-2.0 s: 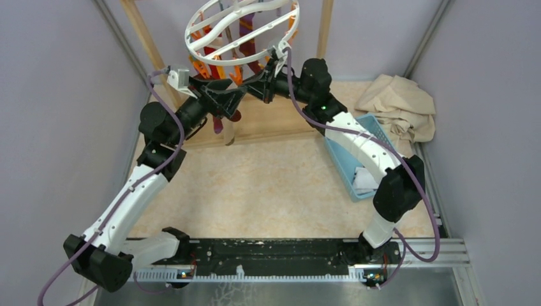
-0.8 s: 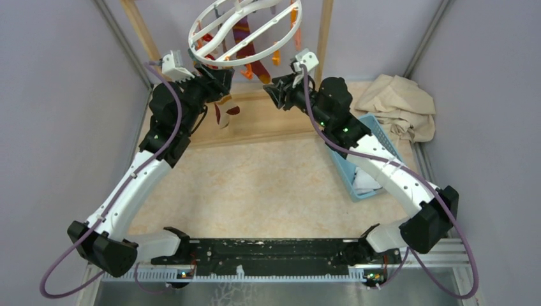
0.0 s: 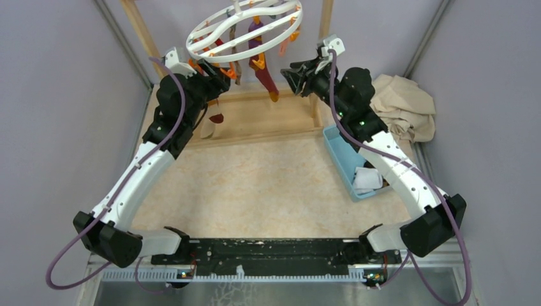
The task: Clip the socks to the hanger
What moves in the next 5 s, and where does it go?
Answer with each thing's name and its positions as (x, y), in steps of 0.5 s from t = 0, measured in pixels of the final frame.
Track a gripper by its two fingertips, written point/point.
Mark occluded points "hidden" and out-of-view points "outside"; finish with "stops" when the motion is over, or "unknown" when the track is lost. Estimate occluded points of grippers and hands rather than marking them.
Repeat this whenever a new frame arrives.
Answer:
left gripper: (219, 68)/(230, 82) (213, 67)/(226, 81) (202, 65)/(216, 78) (194, 64)/(211, 76) (190, 64)/(210, 75) (189, 63)/(210, 74) (188, 63)/(210, 74) (188, 63)/(210, 74) stops
right gripper: (281, 71)/(290, 64) (273, 74)/(282, 67) (256, 83)/(266, 74) (240, 89)/(250, 78) (232, 93)/(239, 79) (232, 92)/(235, 76) (230, 85)/(233, 68) (227, 78)/(232, 64) (230, 79)/(234, 73) (235, 83)/(240, 76) (237, 81)/(245, 67)

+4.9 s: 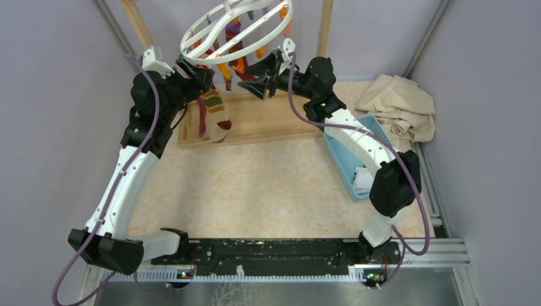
left gripper: (189, 60)/(214, 73) (189, 60)/(214, 73) (190, 61)/(217, 74) (199, 62)/(227, 76) (218, 62)/(241, 73) (231, 59)/(251, 69) (236, 59)/(252, 67) (241, 58)/(253, 65) (237, 58)/(246, 64) (239, 61)/(248, 65) (242, 64)/(250, 67)
right gripper: (238, 84)/(245, 70) (236, 72)/(241, 60) (239, 73)/(241, 67) (244, 75)/(246, 69) (245, 75)/(249, 69) (248, 73)/(252, 66) (249, 72)/(252, 66) (249, 71)/(252, 65) (245, 70)/(248, 65) (246, 77)/(253, 67) (285, 98)/(294, 91)

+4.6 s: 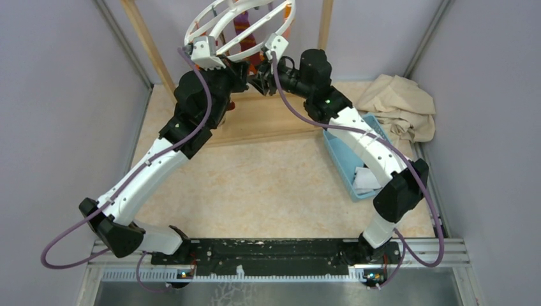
brown argyle sock: (374, 158) (374, 158) (374, 158) (374, 158) (374, 158) (374, 157) (374, 157) (373, 156) (355, 146) (324, 148) (298, 149)
right gripper: (248, 80)/(256, 68) (298, 104)/(306, 98) (349, 129)/(356, 128) (368, 144)/(376, 147) (364, 146)/(372, 150) (356, 139)/(363, 144) (356, 139)/(361, 143) (357, 141)/(362, 145) (341, 130)/(344, 129) (306, 141)/(309, 137) (281, 146)/(284, 142)

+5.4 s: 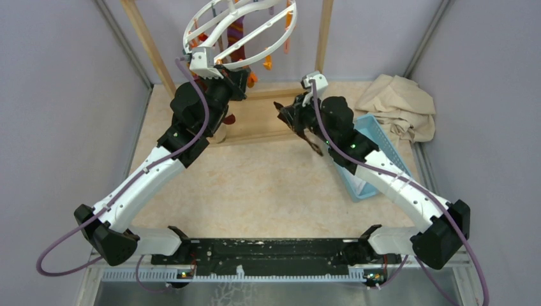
brown argyle sock: (299, 129) (292, 117) (277, 112) (258, 117) (261, 117) (257, 118) (262, 118) (259, 119) (258, 120) (259, 118) (257, 113)
right gripper: (279, 114)/(282, 109) (273, 100)/(276, 95) (265, 90)/(268, 86) (256, 90)/(258, 86) (251, 91)/(254, 87) (251, 91)/(254, 87) (251, 92)/(254, 88) (251, 92)/(254, 88) (251, 90)/(253, 86) (250, 88)/(254, 83) (248, 88)/(256, 81)

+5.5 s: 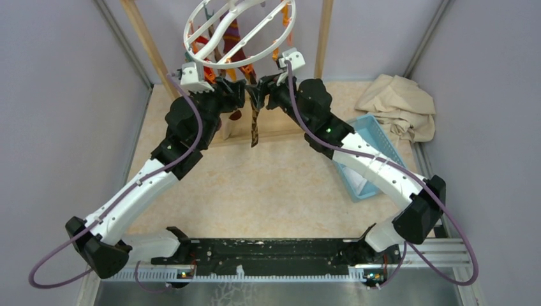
brown argyle sock: (254, 109) (258, 106) (256, 108) (237, 114) (218, 119) (235, 111) (252, 104) (244, 101) (226, 105) (209, 108) (229, 113)
left gripper: (232, 79)/(246, 83) (231, 92)/(243, 98) (225, 90)/(236, 100) (197, 85)/(213, 95) (165, 81)/(189, 87) (195, 78)/(217, 86) (225, 75)/(246, 86) (222, 70)/(242, 82) (206, 64)/(225, 81) (190, 58)/(208, 79) (191, 59)/(210, 80)
right gripper: (247, 88)/(259, 79) (270, 99)/(282, 91) (295, 114)/(307, 105) (288, 102)/(299, 95) (280, 87)/(290, 82) (283, 96)/(294, 90) (287, 104)/(298, 98) (286, 103)/(298, 97) (282, 99)/(295, 92) (278, 95)/(292, 87) (262, 94)/(273, 83)

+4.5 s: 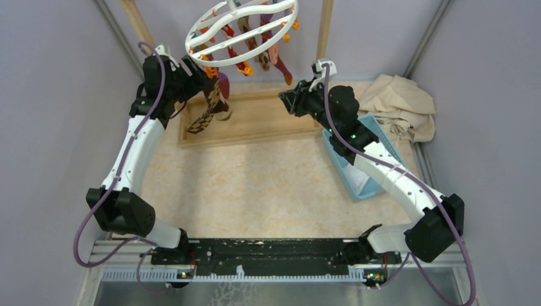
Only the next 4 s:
white round clip hanger: (242, 33) (241, 33) (240, 33) (238, 33) (235, 33) (232, 33) stops
brown argyle sock: (209, 108) (229, 113) (230, 112) (221, 111) (218, 111) (216, 111) (214, 112) (223, 114) (235, 113)
left gripper: (190, 58)/(208, 79) (191, 59)/(210, 80) (190, 59)/(208, 80) (188, 59)/(204, 79) (185, 61)/(202, 80) (181, 64)/(200, 81) (178, 66)/(199, 82) (171, 86)/(195, 100) (167, 90)/(189, 93)
right gripper: (278, 95)/(292, 87) (262, 94)/(273, 83) (248, 89)/(257, 76) (239, 83)/(246, 69) (236, 82)/(242, 70) (237, 84)/(242, 76) (239, 86)/(242, 82) (237, 89)/(239, 85) (227, 82)/(231, 79)

